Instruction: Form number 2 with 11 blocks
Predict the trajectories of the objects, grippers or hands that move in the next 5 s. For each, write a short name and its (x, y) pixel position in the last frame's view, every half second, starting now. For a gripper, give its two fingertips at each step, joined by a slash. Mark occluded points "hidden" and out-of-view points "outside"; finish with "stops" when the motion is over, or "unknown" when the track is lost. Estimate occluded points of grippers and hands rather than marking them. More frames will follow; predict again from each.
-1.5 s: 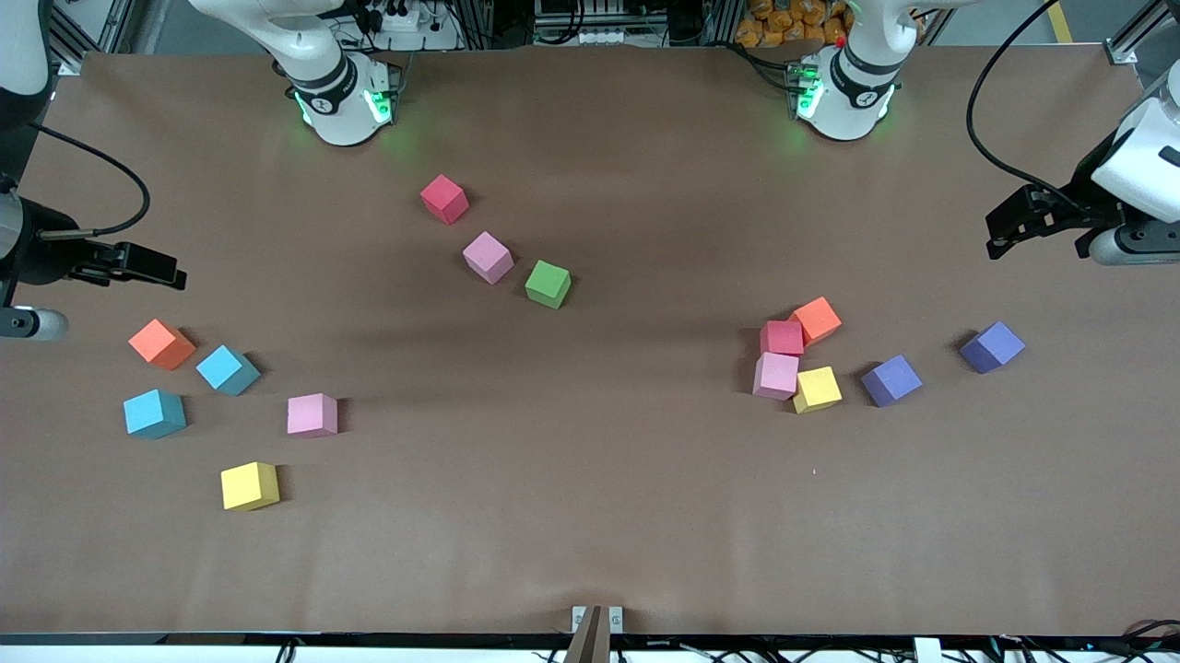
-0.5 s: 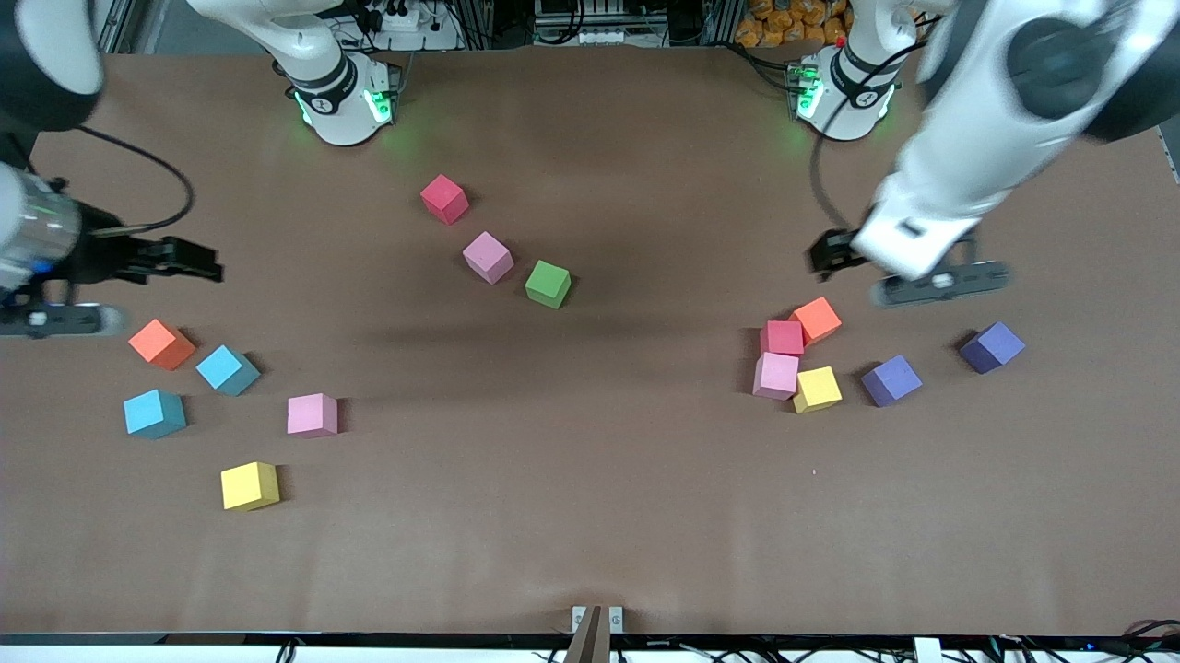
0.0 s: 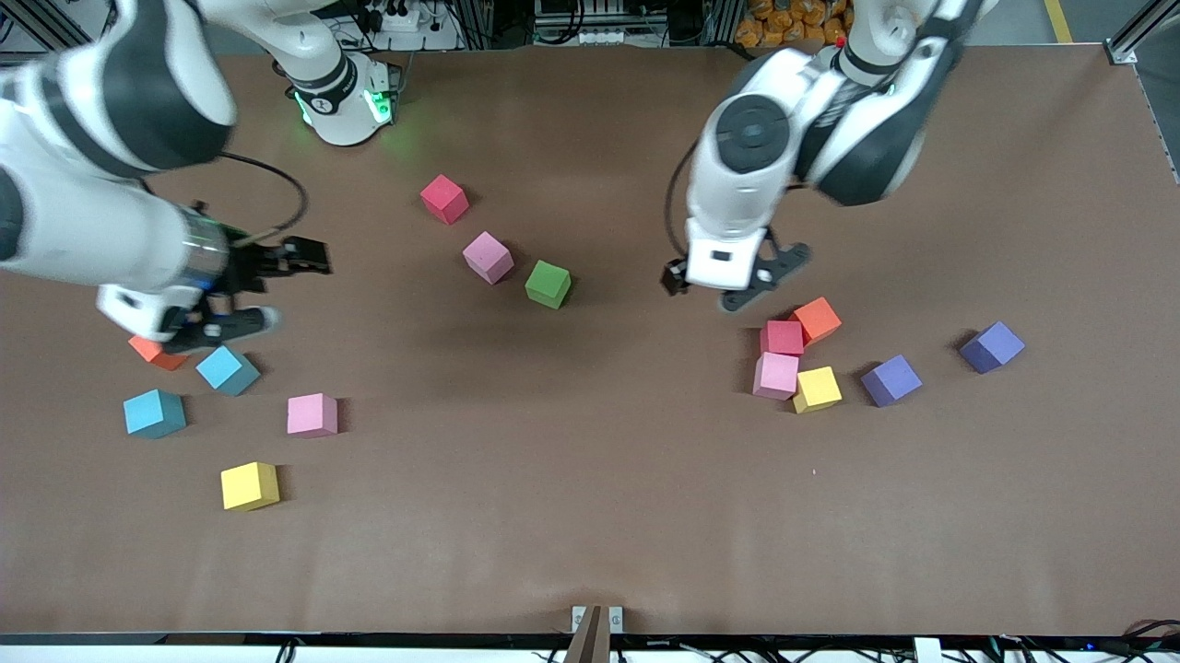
green block: (548, 284) (548, 284) (548, 284) (548, 284) (548, 284) (548, 284) (548, 285) (548, 288) (548, 291) (580, 316) (646, 364)
robot's left gripper: (681, 289)/(728, 255) (638, 313)/(664, 269) (600, 315)/(619, 271) (580, 319)/(598, 277) (566, 310)/(585, 269) (557, 307)/(575, 266) (546, 307)/(564, 266) (540, 303)/(558, 263) (540, 301)/(554, 269) (564, 325)/(576, 300) (632, 374)/(647, 351)
robot's right gripper: (268, 285)/(329, 267) (366, 306)/(417, 279) (401, 321)/(444, 289) (433, 295)/(471, 261) (469, 270)/(501, 235) (470, 262)/(502, 228) (477, 272)/(509, 240) (478, 273)/(507, 244) (479, 273)/(498, 254) (464, 278)/(484, 258) (466, 279)/(486, 257)

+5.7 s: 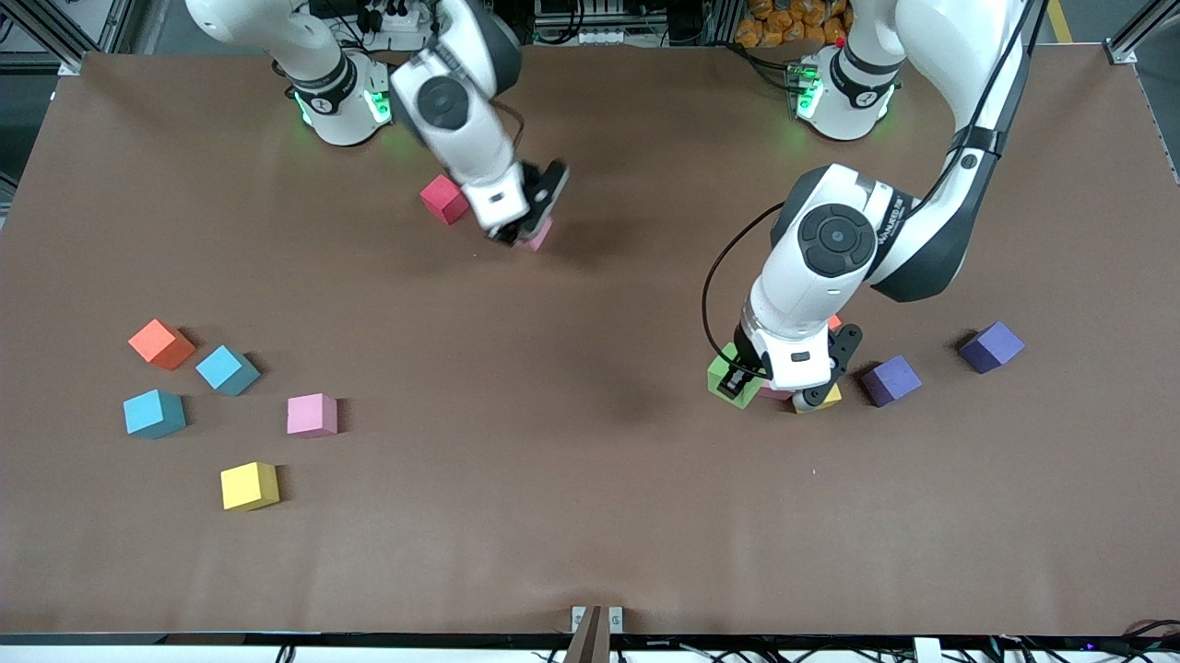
pink block: (531, 227) (556, 201) (572, 188) (589, 175) (598, 179) stops
green block: (734, 378) (750, 369) (767, 361) (785, 352) (782, 351) (778, 348) (766, 340) (757, 328) (757, 314) (755, 292) (731, 265)
robot's left gripper: (728, 389)/(745, 364) (760, 382)/(777, 356) (773, 374)/(789, 347) (781, 372)/(797, 345) (781, 371)/(798, 344) (777, 369)/(793, 341) (759, 360)/(775, 333) (751, 346)/(769, 320) (756, 335)/(773, 307) (750, 313)/(768, 286) (749, 278)/(768, 250)
robot's right gripper: (521, 239)/(534, 214) (564, 171)/(574, 147) (577, 186)/(584, 165) (591, 187)/(597, 165) (601, 189)/(607, 168) (603, 195)/(614, 160) (607, 194)/(618, 158) (610, 193)/(620, 157) (613, 195)/(618, 159) (612, 204)/(613, 168) (601, 186)/(611, 148)

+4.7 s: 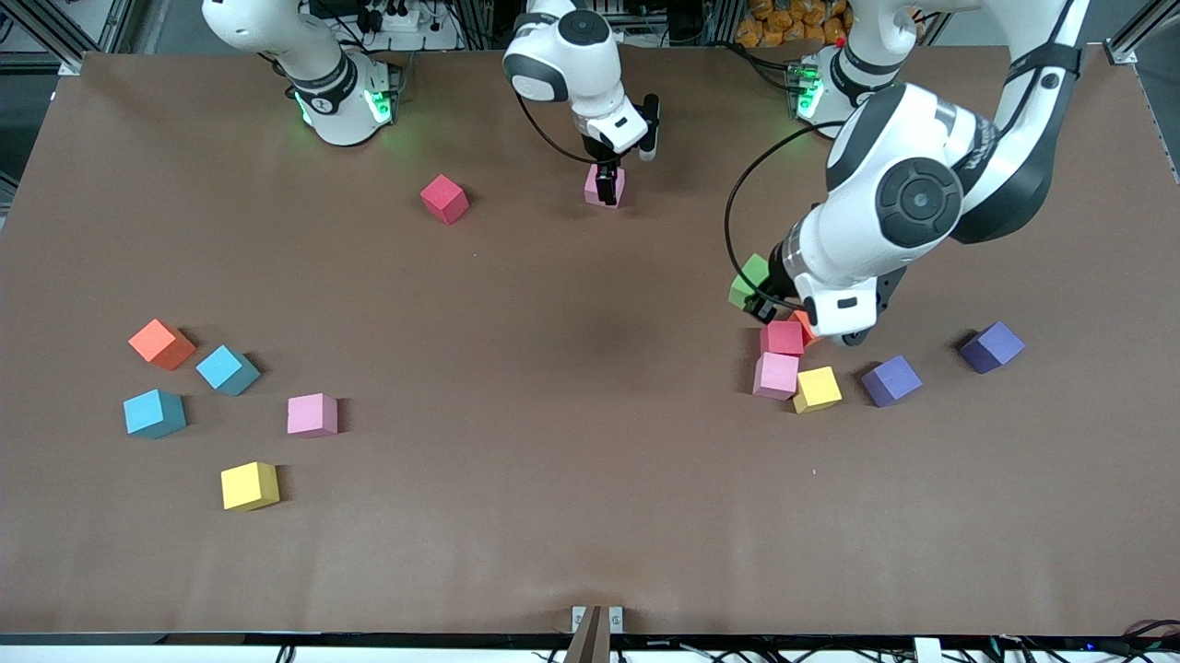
green block: (754, 284) (720, 256) (687, 228) (657, 204) (648, 201) (640, 199) (642, 200) (642, 193) stops
robot's left gripper: (751, 302)/(769, 274) (740, 259)/(758, 232) (684, 229)/(700, 205) (656, 219)/(661, 192) (651, 213)/(654, 187) (640, 214)/(641, 188) (643, 214)/(644, 189) (640, 206)/(642, 181) stops
robot's right gripper: (611, 203)/(615, 166) (591, 179)/(604, 140) (520, 213)/(548, 174) (455, 232)/(490, 196) (447, 234)/(478, 199) (438, 220)/(468, 184) (435, 217)/(464, 181) (432, 214)/(461, 179) (427, 210)/(455, 175) (425, 215)/(454, 182) (425, 220)/(453, 187)

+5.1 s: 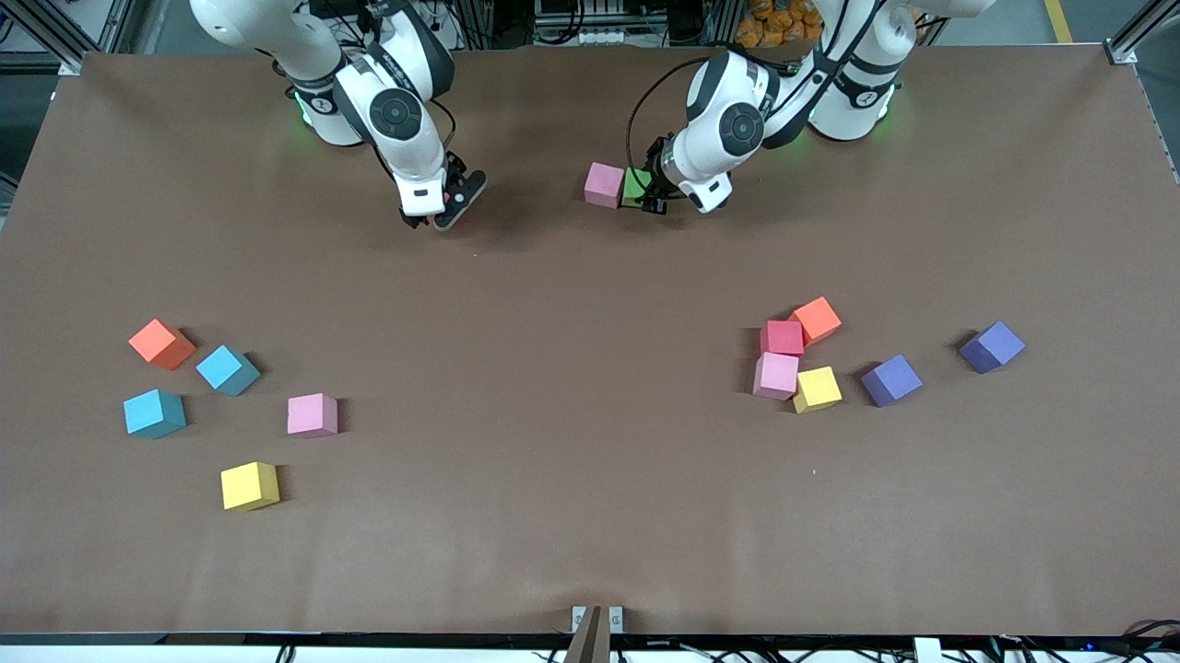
red block: hidden hidden (444, 199) (444, 199) (444, 199) hidden hidden hidden hidden (519, 185) (547, 185)
robot's left gripper: (639, 201)/(640, 177) (634, 202)/(635, 178) (633, 201)/(634, 177) (634, 205)/(634, 172) (630, 207)/(631, 173) (629, 207)/(630, 173) (628, 200)/(630, 166) (651, 221)/(655, 185) (700, 271)/(715, 236) (761, 296)/(791, 273) (794, 293)/(837, 297)
robot's right gripper: (425, 220)/(453, 187) (424, 219)/(453, 187) (425, 213)/(456, 182) (426, 211)/(458, 181) (426, 210)/(459, 181) (426, 212)/(458, 183) (428, 213)/(454, 191) (436, 211)/(456, 192) (476, 199)/(492, 176) (507, 191)/(521, 167) (541, 194)/(552, 170)

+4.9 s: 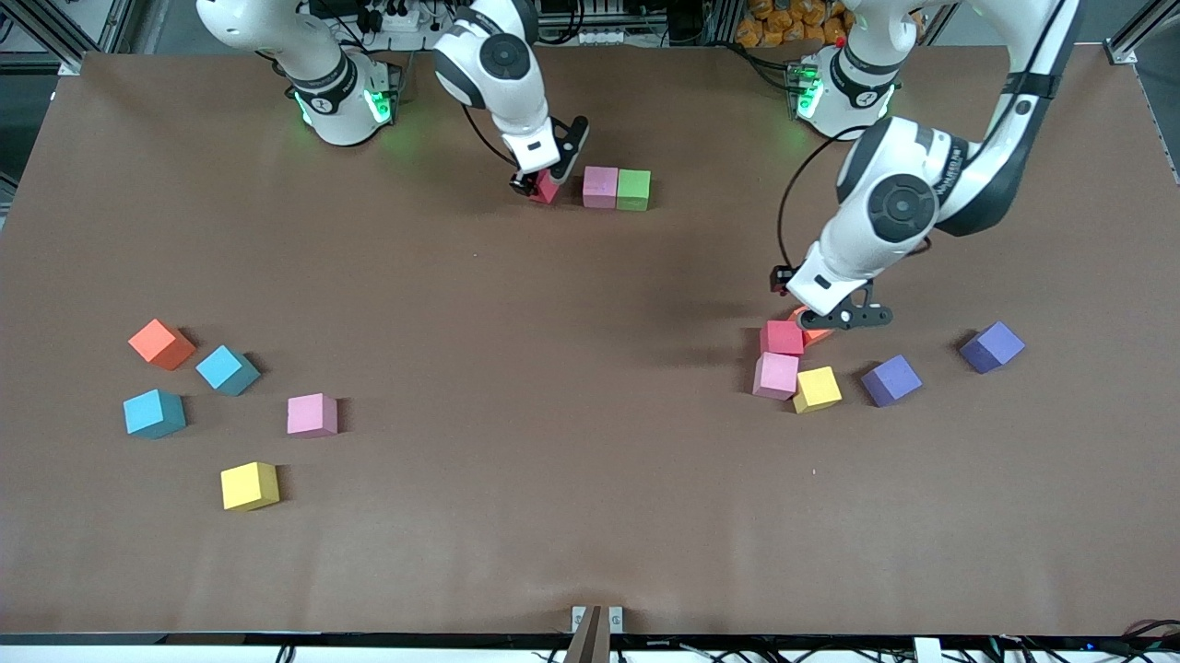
red block: (542, 184) (560, 188) (559, 186) (558, 184) (559, 183) stops
robot's left gripper: (783, 292)/(825, 289) (818, 294)/(858, 311) (837, 298)/(869, 326) (826, 303)/(854, 331) (820, 305)/(847, 333) (813, 303)/(843, 333) (804, 299)/(839, 331) stops
robot's right gripper: (532, 192)/(544, 167) (551, 197)/(562, 173) (552, 200)/(560, 175) (557, 195)/(564, 170) (555, 193)/(562, 169) (561, 198)/(567, 174) (565, 198)/(571, 174) (565, 199)/(573, 173) (568, 200)/(577, 170) (568, 201)/(580, 166) (567, 197)/(579, 161)

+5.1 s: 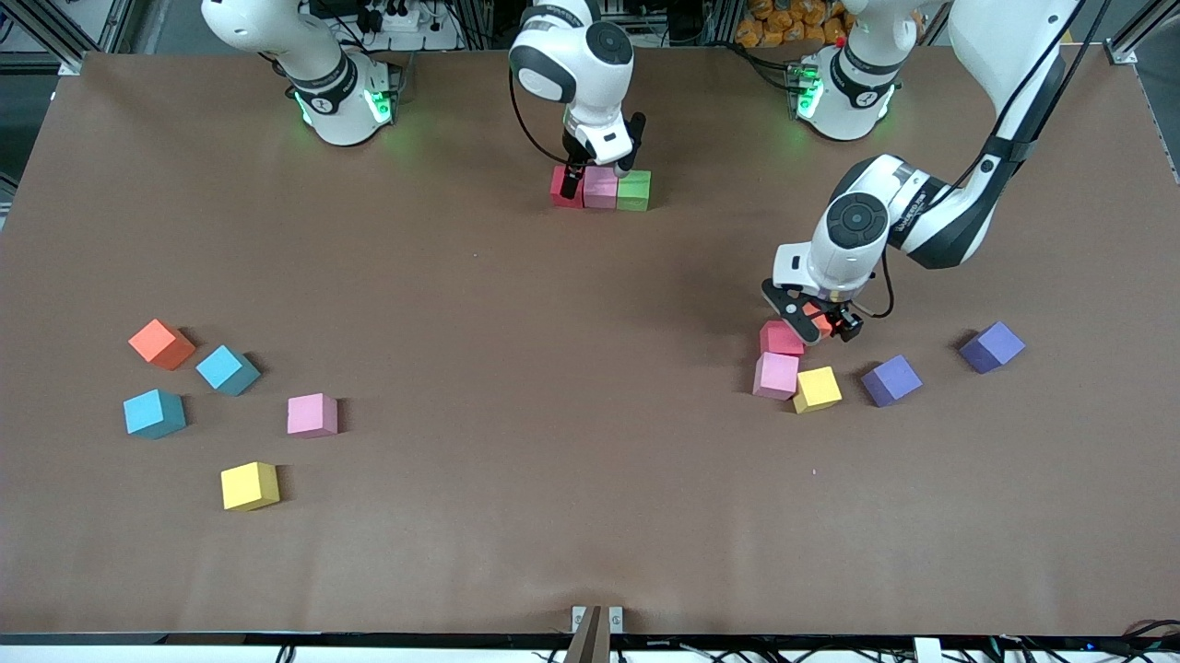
orange block: (815, 320) (815, 320) (812, 320) (810, 320) (818, 319) (818, 312) (759, 288) (696, 258) (656, 239) (648, 235) (644, 233)
robot's left gripper: (804, 299)/(834, 332) (803, 299)/(833, 333) (800, 299)/(830, 333) (799, 301)/(827, 335) (803, 311)/(822, 334) (813, 301)/(837, 322) (760, 278)/(787, 289) (674, 246)/(702, 251) (639, 230)/(667, 232) stops
robot's right gripper: (567, 195)/(579, 159) (559, 189)/(574, 153) (514, 240)/(544, 204) (424, 308)/(469, 278) (330, 354)/(384, 333) (274, 388)/(329, 374) (279, 421)/(332, 407) (275, 428)/(327, 414) (279, 427)/(329, 415) (293, 426)/(328, 417) (314, 422)/(344, 413)

